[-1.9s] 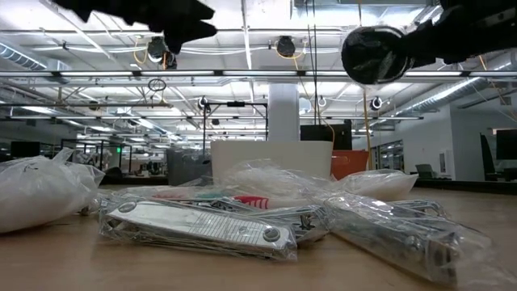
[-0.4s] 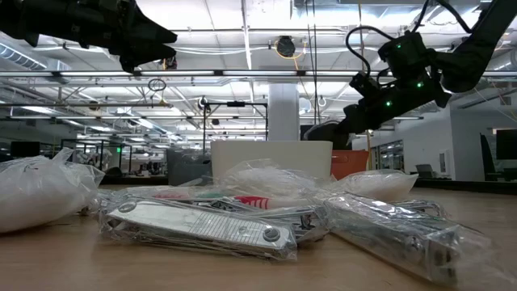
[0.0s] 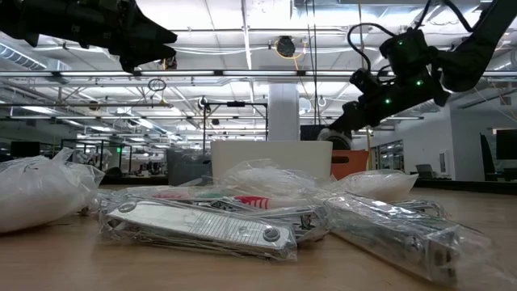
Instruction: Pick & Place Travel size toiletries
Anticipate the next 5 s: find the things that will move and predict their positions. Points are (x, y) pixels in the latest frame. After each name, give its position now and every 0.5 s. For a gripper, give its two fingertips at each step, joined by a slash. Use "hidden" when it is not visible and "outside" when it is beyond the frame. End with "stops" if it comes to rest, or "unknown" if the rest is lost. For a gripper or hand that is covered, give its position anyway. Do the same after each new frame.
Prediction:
wrapped blue toothbrush: (97, 196) (97, 196) (97, 196) (97, 196) (97, 196) (97, 196) (97, 196) (97, 196) (97, 196) (97, 196) (110, 178)
robot's left gripper: (179, 52)/(180, 39) (179, 52)/(180, 39) (179, 52)/(180, 39) (179, 52)/(180, 38) (180, 48)/(180, 33) (180, 44)/(181, 28) (181, 74)/(184, 59) (112, 123)/(116, 109) (76, 185)/(80, 186) (63, 211)/(62, 219) (68, 217)/(67, 219)
robot's right gripper: (329, 133)/(337, 130) (327, 123)/(336, 123) (354, 70)/(339, 89) (427, 14)/(395, 40) (472, 13)/(431, 40) (415, 84)/(395, 97) (407, 100)/(392, 112) (407, 100)/(391, 111) (395, 84)/(383, 94) (395, 85)/(383, 94) (400, 95)/(386, 106)

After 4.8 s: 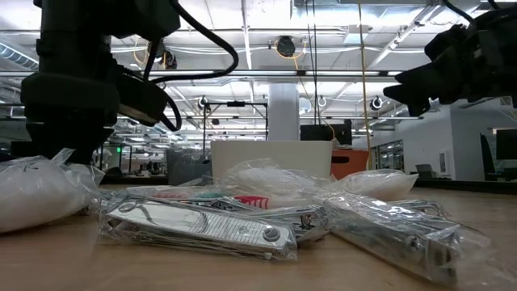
wrapped blue toothbrush: (97, 196) (136, 140) (174, 84) (219, 74) (212, 81) (206, 108) (206, 134) (202, 146) (195, 157) hidden hidden
robot's left gripper: (60, 217)/(59, 221) (81, 205)/(81, 205) (162, 104)/(162, 104) (222, 86)/(222, 86) (214, 93)/(215, 92) (206, 116)/(207, 116) (203, 147)/(206, 147) (202, 148)/(207, 147) (197, 150)/(215, 146) (211, 140)/(227, 134) (241, 91)/(248, 77)

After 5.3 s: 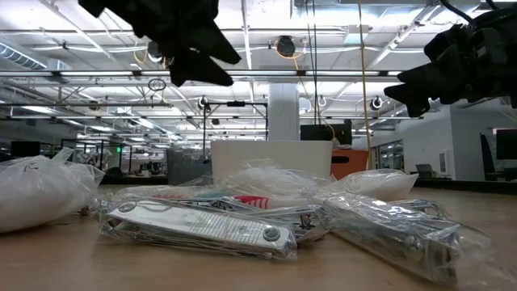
wrapped blue toothbrush: (187, 194) (187, 194) (187, 194) (188, 194) (192, 194) (191, 190) (194, 137) (205, 93) (215, 71) (206, 79) (198, 110)
robot's left gripper: (236, 85)/(242, 65) (215, 107)/(223, 96) (204, 175)/(212, 174) (196, 198)/(203, 202) (191, 210)/(200, 214) (191, 212)/(192, 213) (193, 161)/(194, 161) (215, 85)/(215, 85) (228, 79)/(228, 79) (219, 72)/(220, 71) (198, 101)/(199, 101)

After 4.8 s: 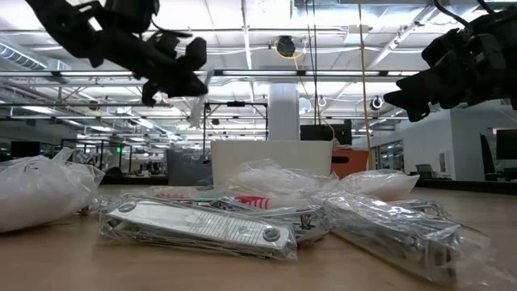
wrapped blue toothbrush: (201, 99) (192, 125) (190, 143) (189, 154) hidden hidden hidden hidden hidden hidden hidden
white plastic packet: (36, 192) (36, 192) (36, 192) (36, 192) (36, 192) (36, 192) (36, 194) (36, 199) (29, 192) (144, 124) (249, 67)
robot's left gripper: (208, 93)/(209, 92) (198, 120)/(198, 119) (213, 139)/(214, 139) (201, 149)/(213, 146) (218, 136)/(232, 129) (230, 50)/(228, 20) (87, 120)/(86, 89) (34, 216)/(25, 209) (17, 206)/(9, 199) (176, 64)/(177, 63) (257, 65)/(257, 65)
robot's right gripper: (398, 103)/(385, 114) (396, 103)/(385, 114) (396, 103)/(384, 114) (396, 104)/(385, 114) (396, 104)/(385, 114) (396, 104)/(385, 114) (396, 104)/(385, 114) (394, 87)/(382, 97) (394, 86)/(382, 96) (394, 85)/(382, 96) (380, 79)/(371, 88)

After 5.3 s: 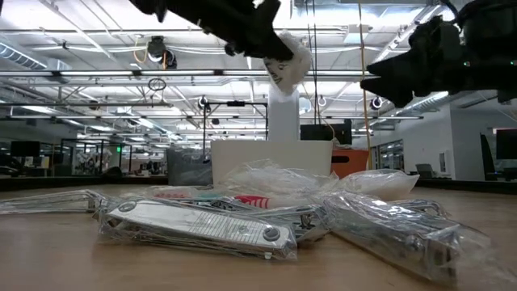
white plastic packet: (288, 62) (296, 72) (296, 72) (292, 80) (288, 88) (284, 100) (276, 129) hidden hidden hidden hidden
robot's left gripper: (291, 58)/(292, 57) (300, 67)/(301, 67) (300, 68)/(301, 67) (302, 65)/(304, 65) (267, 29)/(278, 23) (237, 41)/(251, 32) (222, 69)/(236, 67) (222, 69)/(236, 67) (223, 90)/(234, 80) (212, 169)/(216, 167) (215, 183)/(217, 183)
robot's right gripper: (366, 78)/(359, 91) (328, 66)/(325, 78) (304, 72)/(302, 83) (303, 76)/(302, 78) (304, 94)/(304, 94) (282, 105)/(282, 105) (273, 142)/(276, 143) (271, 130)/(279, 134) (286, 68)/(283, 82) (338, 25)/(313, 53) (377, 17)/(344, 48)

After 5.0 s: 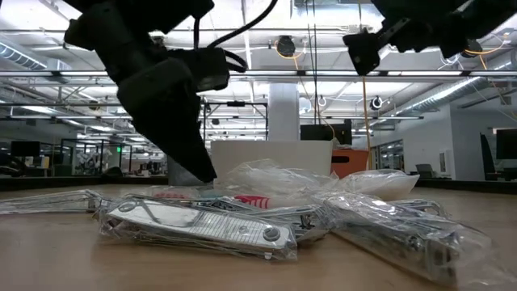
wrapped green toothbrush: (213, 195) (221, 194) (222, 180) (211, 108) (204, 77) (199, 102) (195, 121) (196, 140) (194, 152) hidden hidden
robot's left gripper: (215, 183)/(217, 183) (209, 212)/(217, 218) (202, 224)/(204, 226) (196, 142)/(196, 142) (185, 82)/(185, 82) (197, 108)/(198, 108) (201, 134)/(201, 134) (197, 150)/(200, 149) (197, 150)/(200, 148) (194, 152)/(211, 146) (248, 94)/(252, 77)
robot's right gripper: (377, 17)/(344, 48) (410, 4)/(369, 34) outside/(383, 23) outside/(385, 15) (403, 9)/(370, 31) (396, 14)/(366, 36) (385, 20)/(361, 42) (385, 25)/(360, 46) (385, 24)/(360, 46) (388, 28)/(365, 49) (424, 16)/(389, 40)

